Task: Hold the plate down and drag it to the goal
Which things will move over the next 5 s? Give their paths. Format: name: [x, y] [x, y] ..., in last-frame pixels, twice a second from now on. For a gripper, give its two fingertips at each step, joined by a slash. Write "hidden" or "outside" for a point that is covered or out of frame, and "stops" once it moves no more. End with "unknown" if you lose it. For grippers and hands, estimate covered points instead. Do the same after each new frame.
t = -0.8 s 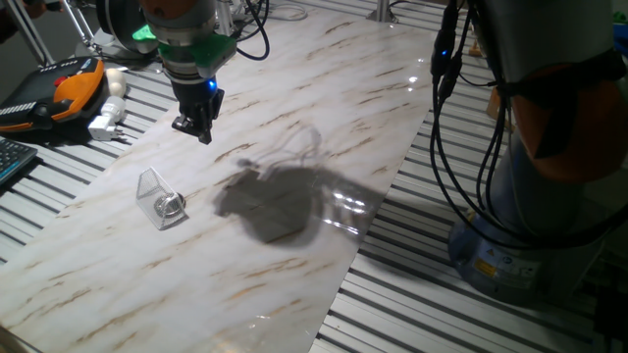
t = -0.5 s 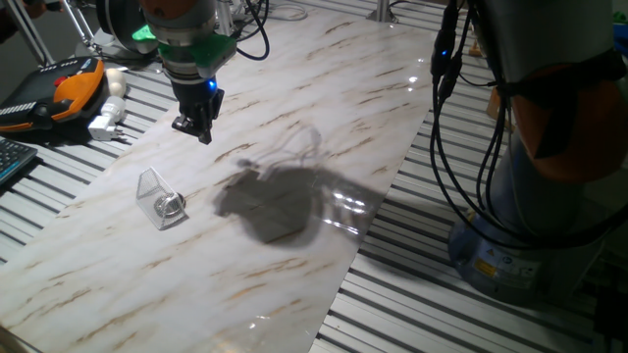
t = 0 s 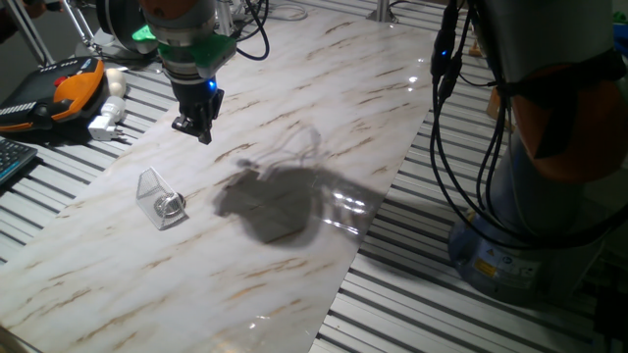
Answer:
gripper: [204, 140]/[204, 140] [204, 140]/[204, 140] [204, 140]/[204, 140] [204, 140]/[204, 140] [204, 140]/[204, 140] [204, 141]/[204, 141] [206, 138]/[206, 138] [208, 132]/[208, 132] stops

